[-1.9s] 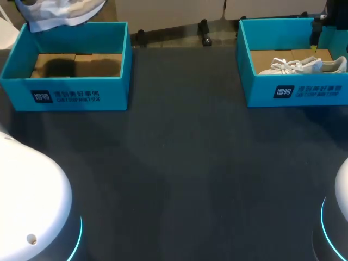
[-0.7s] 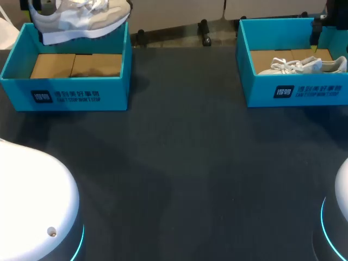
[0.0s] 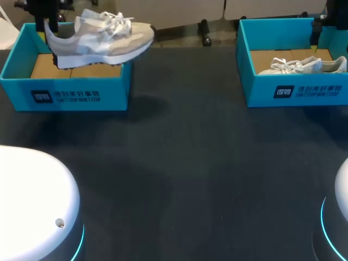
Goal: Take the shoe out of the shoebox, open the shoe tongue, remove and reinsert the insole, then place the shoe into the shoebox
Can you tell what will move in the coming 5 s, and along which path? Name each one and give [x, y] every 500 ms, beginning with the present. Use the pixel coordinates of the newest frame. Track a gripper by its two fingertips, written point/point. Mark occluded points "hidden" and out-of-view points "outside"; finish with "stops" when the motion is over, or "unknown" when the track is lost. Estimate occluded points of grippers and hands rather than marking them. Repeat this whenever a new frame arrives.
white and beige sneaker: [98, 42] [114, 56] [136, 79] [159, 102] [168, 111] [173, 111] [185, 126] [189, 149] [187, 161] [186, 164] [186, 165]
robot's left gripper: [50, 41]/[46, 40] [61, 53]/[56, 52] [81, 79]/[76, 79] [103, 103]/[98, 103] [108, 108]/[104, 108] [114, 114]/[109, 114] [133, 128]/[129, 128] [139, 148]/[135, 148] [139, 157]/[135, 157] [138, 161]/[134, 161] [151, 158]/[127, 158]

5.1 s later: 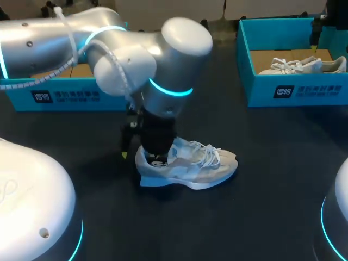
robot's left gripper: [153, 155]/[126, 156] [151, 134]/[122, 142] [135, 133]/[109, 146] [133, 131]/[107, 148] [120, 126]/[99, 145] [108, 127]/[91, 148] [103, 135]/[91, 157] [100, 145]/[92, 167] [96, 150]/[90, 172] [95, 153]/[89, 175] [96, 148]/[92, 172]

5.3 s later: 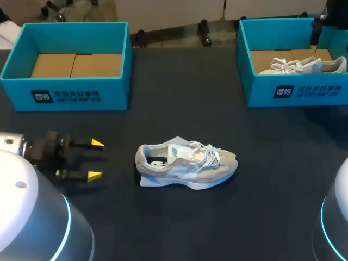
robot's left gripper: [103, 149]/[101, 173] [122, 152]/[121, 176] [134, 152]/[134, 176] [144, 152]/[144, 177] [152, 153]/[152, 177] [155, 154]/[155, 178] [158, 156]/[158, 177] stops
robot's right gripper: [316, 52]/[346, 51] [316, 52]/[346, 51] [316, 52]/[346, 51] [316, 52]/[346, 51] [316, 52]/[346, 51] [316, 52]/[346, 51] [316, 52]/[346, 51] [316, 52]/[346, 51] [316, 52]/[346, 52] [283, 51]/[312, 51] [252, 60]/[282, 59]

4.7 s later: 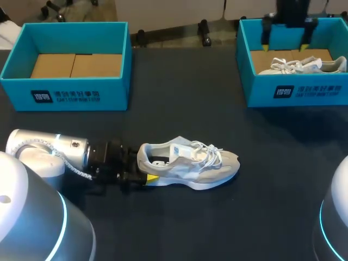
robot's right gripper: [269, 52]/[298, 51] [241, 67]/[271, 67] [214, 87]/[244, 86] [190, 107]/[221, 108] [171, 127]/[202, 125] [167, 127]/[198, 125] [172, 138]/[203, 139] [168, 147]/[199, 148] [164, 153]/[194, 152] [167, 161]/[195, 157] [175, 163]/[202, 156]

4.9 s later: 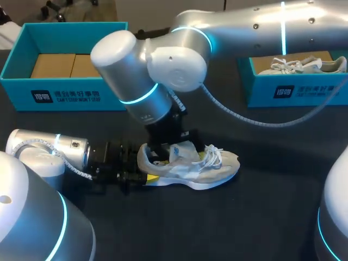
robot's right gripper: [174, 164]/[201, 158] [181, 157]/[200, 152] [194, 153]/[195, 153] [211, 153]/[212, 153] [219, 158]/[220, 158] [221, 165]/[232, 165] [216, 159]/[237, 159] [205, 149]/[233, 146] [193, 135]/[221, 131] [178, 126]/[182, 124] [159, 136]/[159, 136]

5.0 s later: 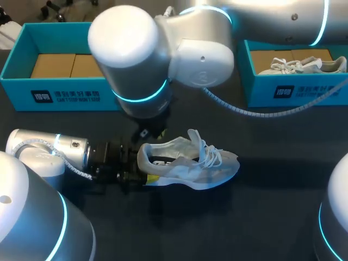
robot's right gripper: [159, 136]/[159, 136] [161, 143]/[161, 143] [169, 148]/[169, 148] [173, 153]/[173, 153] [175, 154]/[175, 154] [176, 149]/[176, 149] [174, 156]/[174, 156] [175, 166]/[175, 166] [177, 162]/[177, 160] [177, 167]/[177, 156] [175, 172]/[176, 164]

